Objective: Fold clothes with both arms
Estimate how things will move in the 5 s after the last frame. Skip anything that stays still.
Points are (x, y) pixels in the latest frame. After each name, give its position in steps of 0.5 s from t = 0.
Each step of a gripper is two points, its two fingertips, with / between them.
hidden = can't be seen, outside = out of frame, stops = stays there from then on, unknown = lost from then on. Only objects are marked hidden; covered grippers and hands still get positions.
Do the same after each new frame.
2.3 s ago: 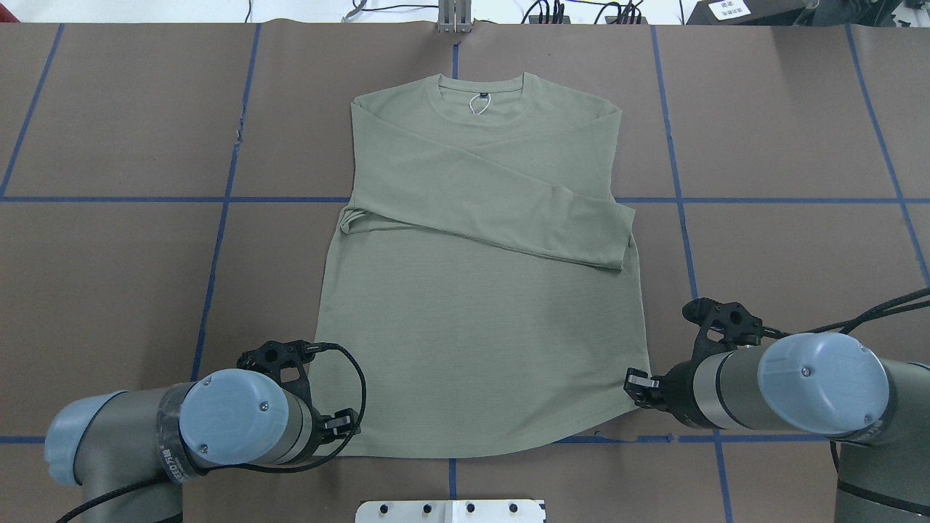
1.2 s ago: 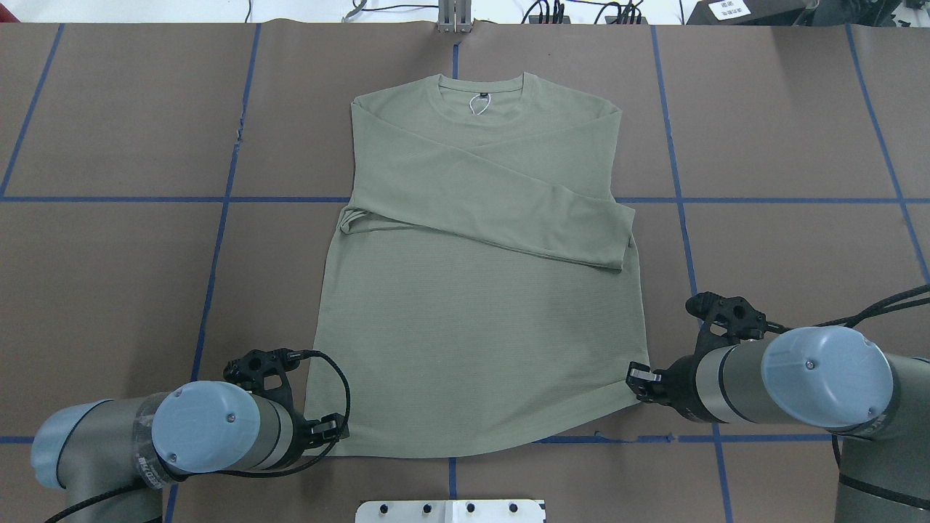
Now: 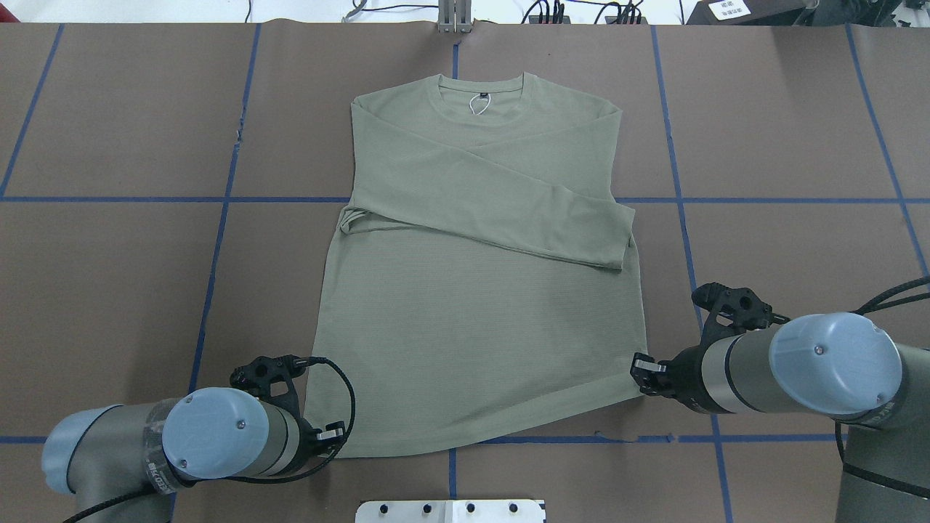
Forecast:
green long-sleeve shirt: (481, 270) (481, 270) (481, 269) (479, 271) (470, 305) (461, 339) (454, 353) (453, 318) (451, 283) (449, 260) (449, 254)
robot's left gripper: (301, 451)/(329, 443) (308, 450)/(325, 446) (320, 445)/(323, 445) (309, 450)/(312, 449) (283, 468)/(286, 467) outside outside (245, 439)/(249, 438) (261, 310)/(265, 309) (274, 221)/(277, 220) (285, 191)/(287, 190)
robot's right gripper: (644, 386)/(646, 387) (645, 384)/(647, 385) (646, 381)/(648, 382) (649, 381)/(652, 382) (657, 405)/(659, 406) (668, 476)/(671, 477) (674, 475)/(677, 476) (658, 372)/(661, 374) (622, 249)/(624, 251) (601, 192)/(603, 193) (597, 168)/(599, 169)

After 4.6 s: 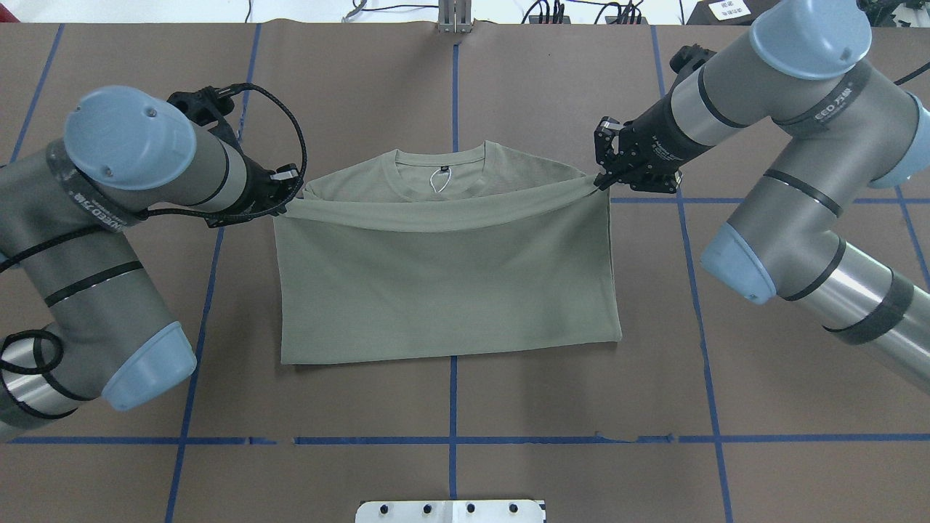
robot's left gripper: (278, 208)/(281, 207) (284, 192)/(286, 191) (284, 193)/(286, 192) (300, 181)/(302, 180) (298, 173)/(300, 172) (294, 169)/(297, 168) (292, 170)/(295, 169) (294, 170)/(297, 169) (280, 176)/(312, 161) (274, 172)/(324, 150) (277, 169)/(328, 146)
robot's right gripper: (599, 183)/(601, 184) (597, 166)/(599, 167) (596, 165)/(598, 167) (585, 161)/(587, 162) (585, 156)/(586, 157) (593, 148)/(594, 149) (594, 142)/(595, 144) (588, 142)/(591, 144) (575, 135)/(599, 153) (564, 158)/(608, 187) (582, 244)/(628, 269)

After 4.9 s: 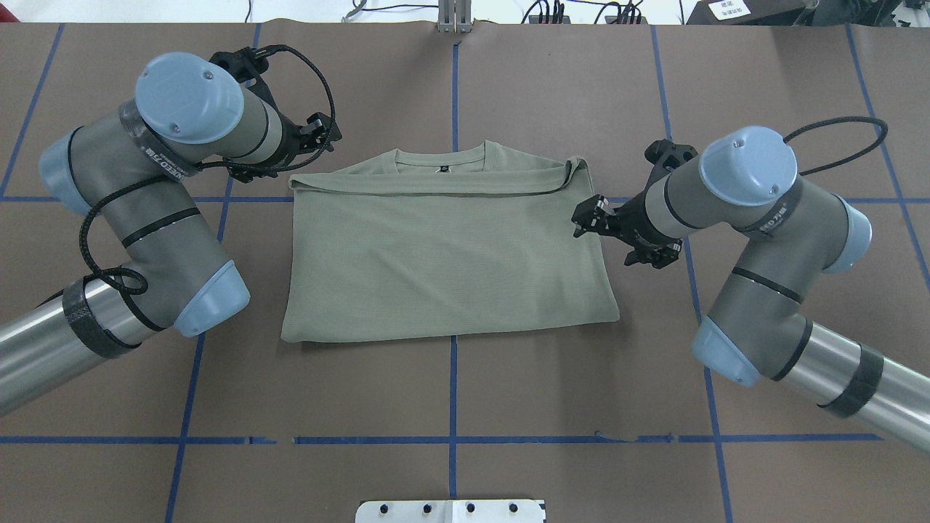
green long-sleeve shirt: (452, 247) (452, 247) (452, 247) (452, 247) (452, 247) (459, 252) (492, 285) (523, 322) (538, 344) (548, 360) (548, 360)
robot's left gripper: (277, 169)/(328, 146) (277, 170)/(329, 147) (277, 171)/(329, 148) (277, 171)/(328, 148) (278, 171)/(329, 148) (278, 171)/(330, 148) (277, 170)/(329, 147) (271, 174)/(323, 150) (278, 182)/(331, 159) (317, 263)/(371, 243) (349, 352)/(402, 329)
robot's right gripper: (577, 230)/(623, 255) (580, 276)/(628, 298) (574, 292)/(621, 313) (573, 295)/(618, 314) (589, 303)/(599, 307) (599, 306)/(602, 307) (633, 364)/(635, 365) (662, 475)/(665, 475) (647, 498)/(680, 508) (619, 387)/(675, 415) (624, 292)/(674, 328)

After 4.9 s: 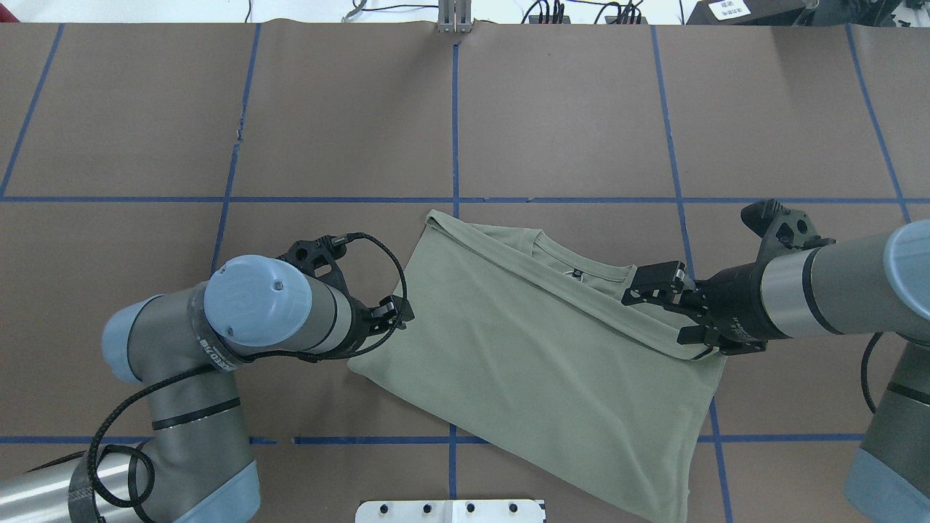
green long-sleeve shirt: (548, 360) (548, 360) (548, 360) (548, 360) (544, 358) (525, 346) (499, 325) (466, 287) (459, 265) (454, 244) (452, 238)
robot's left gripper: (347, 341)/(399, 319) (353, 374)/(404, 350) (351, 375)/(401, 350) (354, 370)/(396, 349) (371, 360)/(378, 357) (352, 321)/(357, 319) (339, 251)/(344, 248) (331, 177)/(336, 175) (363, 132)/(367, 130) (380, 99)/(386, 97) (359, 80)/(395, 69)
robot's right gripper: (625, 302)/(676, 337) (618, 278)/(667, 315) (618, 276)/(667, 313) (619, 275)/(668, 311) (621, 271)/(670, 308) (629, 259)/(677, 298) (639, 241)/(687, 283) stops

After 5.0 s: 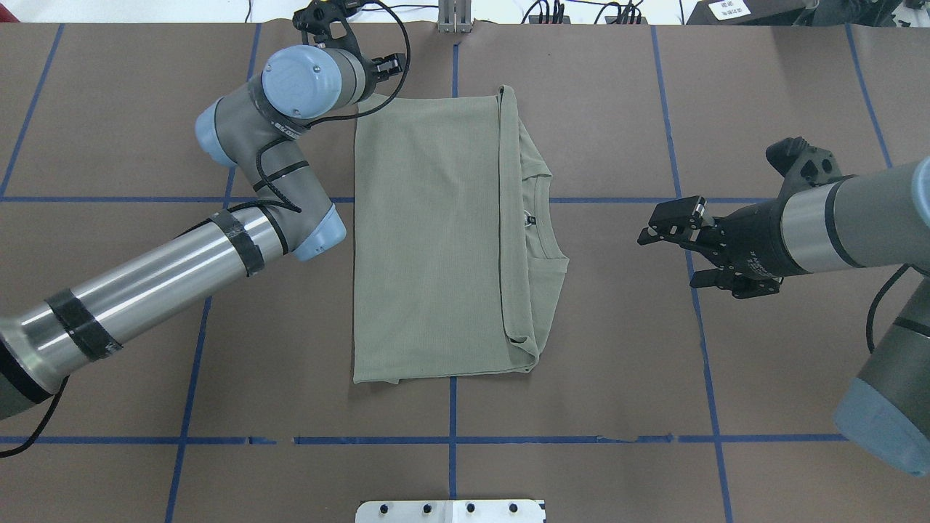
robot's left gripper: (356, 79)/(395, 67) (322, 102)/(369, 92) (282, 132)/(334, 125) (258, 151)/(311, 145) (250, 159)/(303, 153) (248, 165)/(301, 158) (249, 166)/(301, 159) (250, 166)/(303, 159) (254, 168)/(306, 161) (263, 173)/(316, 167) (267, 176)/(319, 170)
robot's right gripper: (642, 240)/(689, 278) (623, 262)/(676, 288) (556, 276)/(615, 284) (525, 300)/(581, 287) (488, 319)/(541, 299) (489, 333)/(540, 310) (498, 339)/(548, 316) (502, 342)/(551, 318) (513, 336)/(561, 313) (562, 323)/(611, 298) (568, 294)/(619, 270)

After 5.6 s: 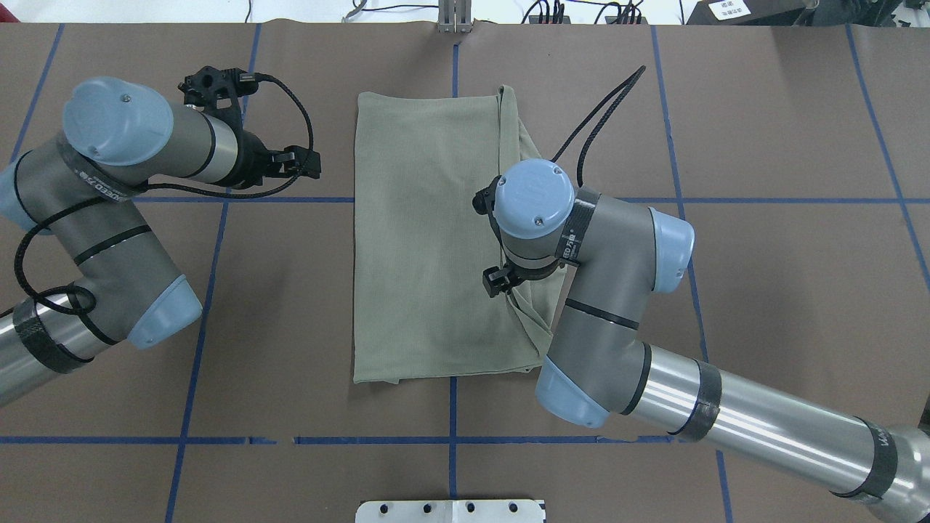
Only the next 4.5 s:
robot's left gripper: (264, 178)/(316, 172) (265, 177)/(317, 171) (266, 177)/(318, 171) (267, 176)/(319, 170) (267, 176)/(319, 170) (269, 176)/(321, 170) (269, 176)/(321, 169) (273, 173)/(325, 168) (280, 167)/(332, 162) (284, 162)/(335, 157)
robot's right gripper: (509, 289)/(557, 265) (505, 303)/(552, 278) (510, 305)/(557, 280) (514, 306)/(560, 282) (524, 302)/(570, 278) (564, 291)/(611, 268) (571, 275)/(621, 253) (541, 243)/(591, 222) (524, 217)/(572, 198) (517, 189)/(563, 171)

